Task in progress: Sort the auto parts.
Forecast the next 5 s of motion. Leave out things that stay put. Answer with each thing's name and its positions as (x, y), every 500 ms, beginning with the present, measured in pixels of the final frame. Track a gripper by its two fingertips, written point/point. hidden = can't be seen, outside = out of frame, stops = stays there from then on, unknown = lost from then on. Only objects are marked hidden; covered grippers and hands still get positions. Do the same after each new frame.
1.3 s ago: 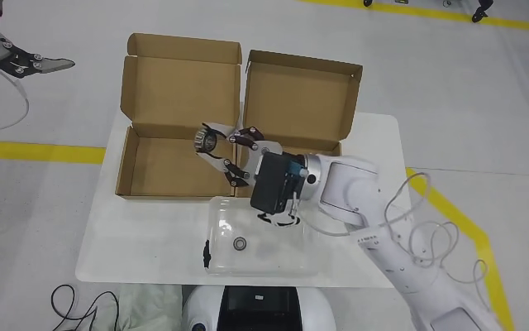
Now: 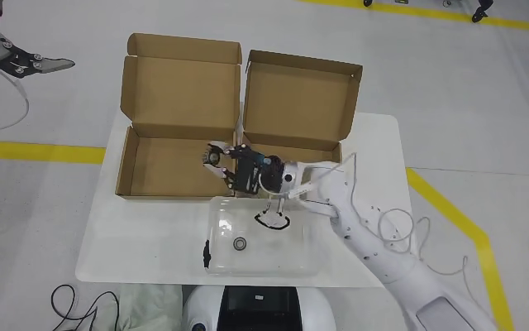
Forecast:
tapered roller bearing: (212, 157) hidden hidden hidden (199, 182) hidden (199, 182) stops
robot's right gripper: (204, 163)/(206, 157) (204, 168)/(205, 163) (199, 175)/(200, 171) (194, 178)/(198, 160) (185, 178)/(190, 149) (175, 196)/(180, 155) (210, 228)/(214, 185) (226, 246)/(230, 200) (226, 246)/(229, 200) (232, 254)/(232, 225) (239, 261)/(237, 229)

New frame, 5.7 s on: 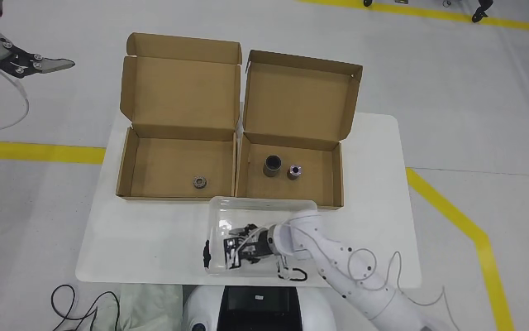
tapered roller bearing: hidden hidden (232, 232) (221, 217) (209, 194) (195, 163) (186, 143) (186, 138) (194, 142) (202, 146) (205, 151)
robot's right gripper: (237, 261)/(234, 232) (236, 245)/(235, 239) (228, 236)/(229, 230) (216, 223)/(217, 216) (203, 200)/(204, 193) (188, 171)/(190, 162) (178, 151)/(180, 141) (178, 151)/(181, 140) (189, 154)/(191, 145) (196, 154)/(198, 146) (199, 156)/(201, 150)

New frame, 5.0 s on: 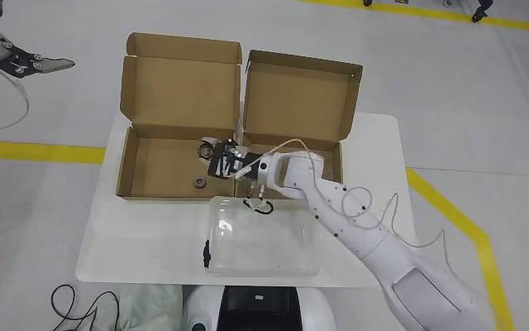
tapered roller bearing: (205, 151) hidden hidden hidden hidden hidden hidden (207, 175) stops
robot's right gripper: (199, 156)/(201, 150) (197, 165)/(198, 159) (201, 164)/(202, 159) (199, 174)/(207, 151) (182, 178)/(192, 139) (177, 192)/(189, 140) (204, 190)/(227, 138) (246, 191)/(281, 143) (287, 198)/(331, 159) (329, 215)/(381, 186) (362, 244)/(424, 220)

